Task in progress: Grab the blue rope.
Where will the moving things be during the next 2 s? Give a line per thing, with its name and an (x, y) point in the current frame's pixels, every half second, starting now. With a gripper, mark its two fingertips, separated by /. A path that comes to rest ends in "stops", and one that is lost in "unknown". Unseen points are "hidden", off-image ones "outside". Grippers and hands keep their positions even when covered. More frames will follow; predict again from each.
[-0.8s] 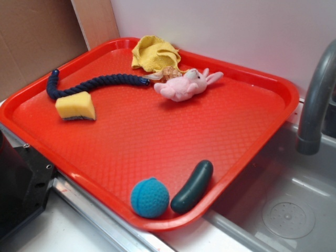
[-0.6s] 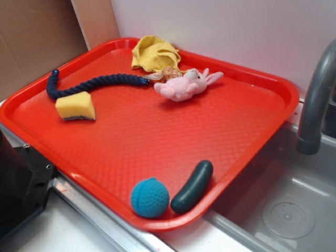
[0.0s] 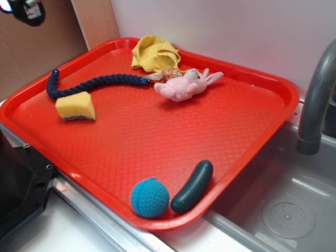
robot's right gripper: (21, 13)/(44, 23) (74, 50)/(87, 65) (98, 82)/(109, 98) (102, 86)/(111, 99) (94, 82)/(99, 88)

